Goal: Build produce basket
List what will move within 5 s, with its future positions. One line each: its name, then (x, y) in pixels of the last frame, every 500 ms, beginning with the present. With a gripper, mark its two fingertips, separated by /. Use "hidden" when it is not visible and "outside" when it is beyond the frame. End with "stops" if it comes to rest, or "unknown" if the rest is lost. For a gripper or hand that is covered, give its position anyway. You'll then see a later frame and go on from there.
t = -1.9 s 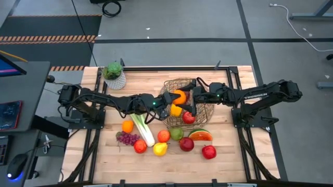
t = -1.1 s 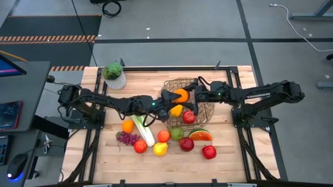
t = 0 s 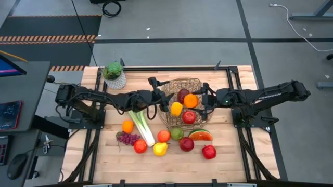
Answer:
orange: (191, 101) (194, 106) (196, 104) (196, 106) (197, 110) (202, 118) (204, 116) (202, 107) (199, 100) (195, 103) (188, 108)
robot's right gripper: (188, 108)/(189, 95) (191, 114)/(190, 100) (195, 111)/(192, 99) (196, 114)/(192, 101) (195, 117)/(192, 103) (206, 130)/(197, 116) (209, 131)/(199, 117) (200, 115)/(196, 100) (198, 107)/(197, 92) (192, 111)/(191, 95) (185, 115)/(184, 101)

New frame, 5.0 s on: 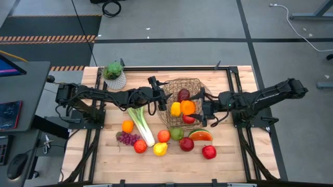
orange: (188, 108) (187, 108) (187, 99) (189, 91) (190, 87) (188, 89) (188, 90) (188, 87) (188, 90) (188, 92) (189, 89)
robot's right gripper: (185, 115)/(184, 101) (185, 115)/(183, 101) (184, 105)/(186, 91) (184, 94)/(190, 84) (185, 88)/(192, 81) (183, 94)/(188, 86) (184, 95)/(188, 86) (184, 89)/(189, 82) (185, 96)/(185, 87) (184, 96)/(185, 94) (187, 82)/(184, 91)

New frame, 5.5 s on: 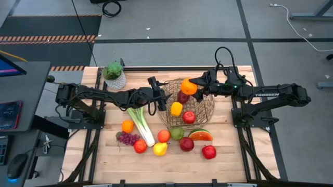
orange: (189, 86) (189, 86) (189, 86) (189, 86) (189, 87) (189, 87) (189, 87) (189, 88) (191, 98) (199, 109) (197, 111)
robot's right gripper: (189, 80)/(184, 90) (189, 81)/(184, 90) (189, 81)/(184, 89) (189, 82)/(184, 89) (189, 83)/(184, 87) (188, 86)/(184, 85) (188, 88)/(185, 83) (188, 89)/(185, 82) (195, 106)/(187, 99) (201, 111)/(190, 104) (198, 115)/(191, 108)

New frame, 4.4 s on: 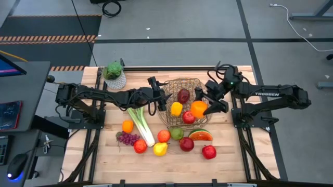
orange: (199, 109) (198, 110) (199, 112) (200, 112) (200, 114) (198, 116) (193, 110) (184, 100) (184, 101) (185, 102) (188, 104)
robot's right gripper: (203, 113)/(191, 106) (198, 114)/(190, 106) (200, 117)/(193, 109) (202, 119)/(196, 110) (202, 123)/(196, 112) (199, 125)/(194, 114) (195, 115)/(190, 103) (180, 106)/(179, 93) (181, 108)/(180, 95) (185, 107)/(186, 95) (189, 108)/(190, 96)

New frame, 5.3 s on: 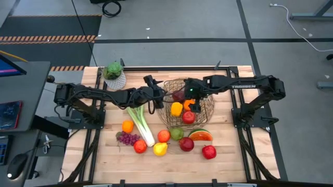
robot's left gripper: (164, 82)/(167, 91) (158, 88)/(160, 98) (144, 113)/(145, 123) (129, 118)/(133, 127) (124, 118)/(132, 123) (123, 125)/(133, 129) (120, 124)/(133, 128) (122, 122)/(133, 128) (124, 125)/(134, 131) (126, 124)/(133, 129) (129, 114)/(135, 122)
robot's right gripper: (189, 106)/(190, 93) (190, 106)/(191, 93) (187, 104)/(188, 90) (184, 100)/(185, 85) (182, 87)/(185, 71) (181, 86)/(183, 70) (180, 87)/(183, 70) (180, 88)/(182, 72) (180, 90)/(182, 74) stops

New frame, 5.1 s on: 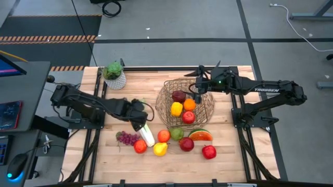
orange: hidden (151, 103) (159, 102) (166, 101) (175, 99) (181, 100) (184, 103) (183, 105) (181, 93) (181, 91) (181, 89)
robot's left gripper: (133, 111)/(138, 119) (155, 96)/(153, 106) (167, 94)/(162, 100) (172, 104)/(164, 104) (183, 99)/(175, 98) (191, 100)/(186, 105) (191, 101)/(187, 106) (190, 103)/(186, 111) (186, 87)/(184, 99) (184, 84)/(184, 90) (185, 92)/(186, 95)
robot's right gripper: (182, 92)/(184, 77) (187, 99)/(188, 85) (192, 106)/(194, 93) (196, 108)/(198, 95) (199, 108)/(201, 95) (200, 106)/(203, 93) stops

